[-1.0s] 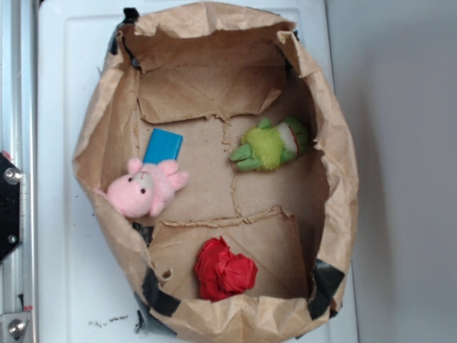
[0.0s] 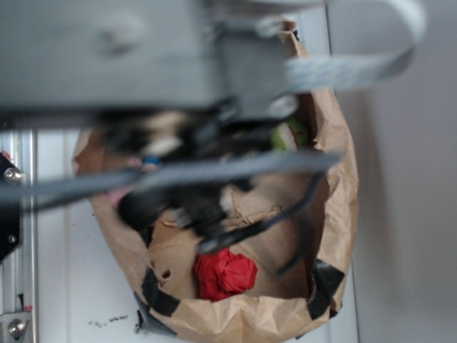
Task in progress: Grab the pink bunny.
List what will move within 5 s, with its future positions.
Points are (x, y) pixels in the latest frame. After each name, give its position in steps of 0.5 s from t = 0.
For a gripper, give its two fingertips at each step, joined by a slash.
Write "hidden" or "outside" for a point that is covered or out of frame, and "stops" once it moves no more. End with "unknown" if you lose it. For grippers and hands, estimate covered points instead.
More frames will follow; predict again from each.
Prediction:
pink plush bunny: (145, 188) (145, 188) (145, 188) (145, 188) (145, 188) (145, 188) (145, 188) (145, 188) hidden hidden (116, 199)
black robot gripper: (207, 200)/(168, 129) (230, 154)/(194, 97) (221, 154)/(182, 100) (226, 160)/(187, 106) (246, 189)/(211, 136) (201, 200)/(166, 145) (179, 204)/(146, 149) (168, 213)/(140, 159) (161, 213)/(138, 164) (159, 205)/(143, 173) (129, 212)/(114, 184)

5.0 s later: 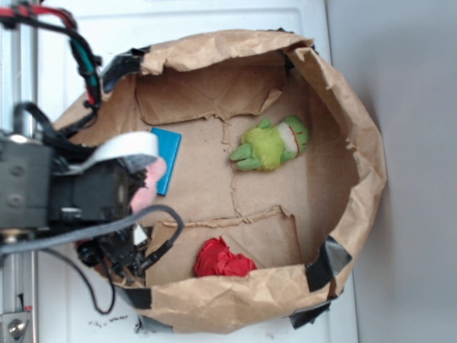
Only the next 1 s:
pink plush bunny: (116, 199) (136, 149) (224, 76)
black robot gripper: (129, 212)/(114, 184) (154, 162)/(139, 132) (241, 93)/(230, 61)

